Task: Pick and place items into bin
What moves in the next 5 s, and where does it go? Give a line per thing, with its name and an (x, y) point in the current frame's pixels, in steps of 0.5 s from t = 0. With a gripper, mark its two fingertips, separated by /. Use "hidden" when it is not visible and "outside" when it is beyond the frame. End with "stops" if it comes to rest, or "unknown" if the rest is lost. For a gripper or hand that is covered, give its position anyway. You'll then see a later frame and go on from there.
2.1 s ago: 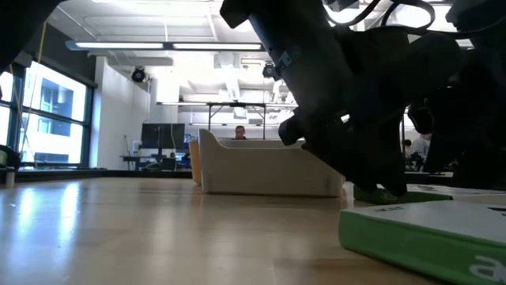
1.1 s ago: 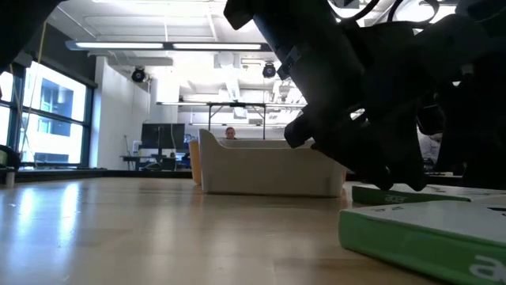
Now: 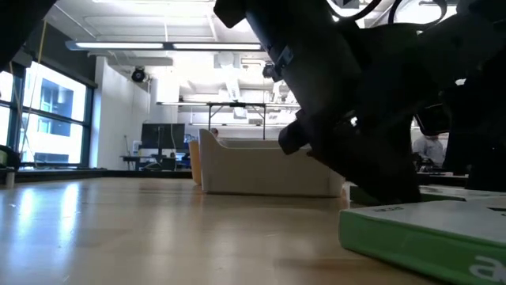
green and white Acer box: (441, 199) (444, 199) (444, 199) (446, 194) (446, 192) (445, 184) (442, 176) (441, 161) (424, 96) (381, 55) (338, 67)
robot's left gripper: (388, 190)/(406, 190) (397, 158)/(417, 156) (393, 168)/(413, 168) (394, 183)/(415, 184) (392, 185)/(413, 186) (392, 186)/(412, 187) (394, 180)/(413, 181) (363, 62)/(375, 53) outside outside outside
robot's right gripper: (452, 176)/(469, 210) (451, 176)/(468, 210) (449, 171)/(466, 207) (450, 171)/(467, 206) (454, 163)/(470, 202) (439, 159)/(450, 190) (438, 167)/(440, 174) (462, 156)/(463, 163) (448, 70)/(448, 79) (380, 46)/(381, 52) (347, 61)/(347, 67)

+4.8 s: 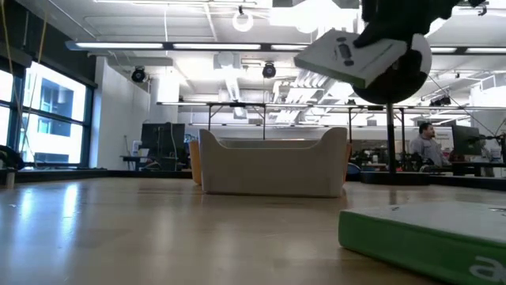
green and white Acer box: (350, 58) (319, 81) (292, 98) (282, 129) (282, 139) (278, 138) (278, 143) (279, 160) hidden hidden hidden
robot's right gripper: (356, 48)/(357, 53) (321, 72)/(322, 77) (299, 83)/(299, 87) (290, 121)/(290, 123) (288, 124)/(287, 126) (291, 124)/(289, 127) (288, 133)/(286, 135) (286, 139)/(282, 145) (270, 127)/(268, 134) (284, 73)/(277, 90) outside/(310, 15)

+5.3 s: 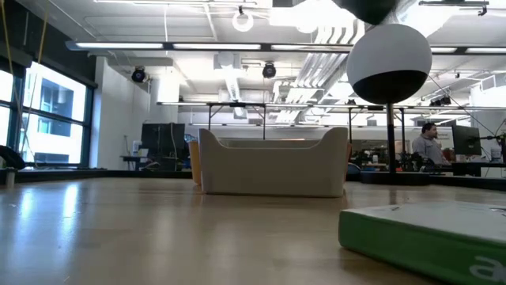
green and white Acer box: (482, 236) (482, 236) (482, 236) (480, 235) (478, 234) (472, 228) (461, 214) stops
robot's left gripper: outside outside outside (466, 30)/outside (446, 189)/(466, 187) (409, 200)/(414, 200) (405, 150)/(407, 150) (339, 97)/(341, 96) (376, 134)/(426, 126) (365, 194)/(427, 210) (387, 172)/(445, 177)
robot's right gripper: outside/(348, 8) outside outside outside outside outside outside outside outside outside outside

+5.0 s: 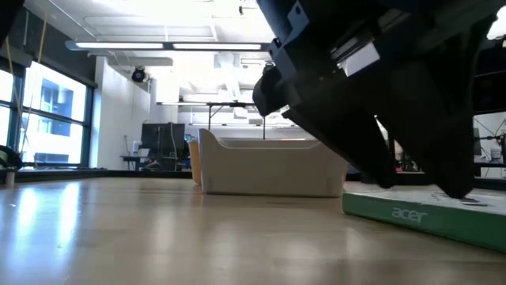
green and white Acer box: (460, 213) (460, 213) (460, 215) (458, 215) (457, 215) (455, 215) (450, 214) (445, 209) (442, 205) (439, 202) (433, 189)
robot's left gripper: (388, 171)/(445, 176) (397, 176)/(453, 181) (399, 181)/(455, 186) (390, 147)/(438, 145) (377, 152)/(425, 148) (372, 184)/(421, 189) (358, 199)/(404, 210) (350, 202)/(394, 216) (339, 213)/(382, 232) (345, 209)/(391, 226) (346, 177)/(388, 189)
robot's right gripper: outside outside outside outside outside outside outside outside outside (469, 179)/(470, 219) (438, 186)/(438, 195)

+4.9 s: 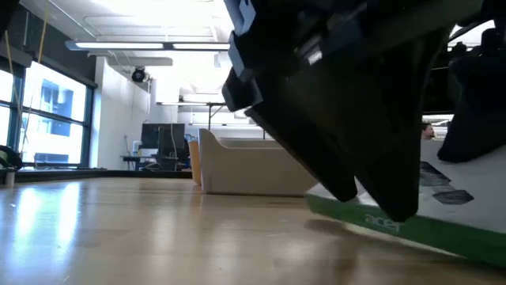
green and white Acer box: (434, 194) (429, 168) (440, 89) (409, 82) (378, 74) (358, 67) (352, 60) (320, 50) (297, 87) (290, 107) (286, 117)
robot's left gripper: (342, 191)/(385, 206) (320, 78)/(343, 74) outside outside outside outside outside outside outside outside outside
robot's right gripper: (440, 184)/(440, 194) (438, 157)/(438, 164) (451, 75)/(449, 83) (401, 53)/(400, 59) (366, 65)/(365, 68) (361, 61)/(360, 64) (358, 54)/(357, 57) (328, 43)/(327, 46) (301, 79)/(300, 83) (295, 94)/(294, 97) (292, 108)/(291, 111)

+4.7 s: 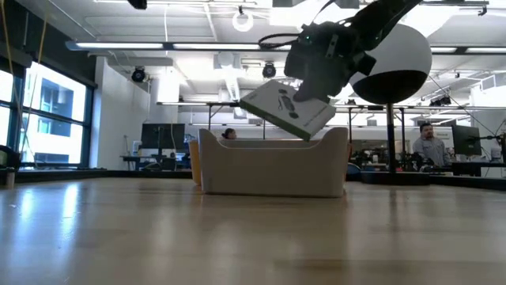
green and white Acer box: (288, 110) (284, 121) (281, 132) (279, 143) (281, 151) (282, 157) hidden hidden hidden hidden hidden
robot's left gripper: outside outside (159, 15)/(150, 7) (158, 21)/(149, 13) (157, 20)/(149, 13) (156, 26)/(147, 19) (156, 39)/(148, 34) (157, 36)/(150, 31) (160, 42)/(158, 38) (175, 46)/(172, 42) (173, 50)/(170, 46)
robot's right gripper: (293, 100)/(293, 103) (289, 114)/(288, 117) (287, 124)/(286, 127) (291, 129)/(289, 134) (280, 126)/(279, 132) (276, 124)/(275, 135) (251, 69)/(249, 88) (284, 2)/(281, 17) (338, 21)/(334, 39) (350, 41)/(345, 61) (365, 55)/(362, 73)

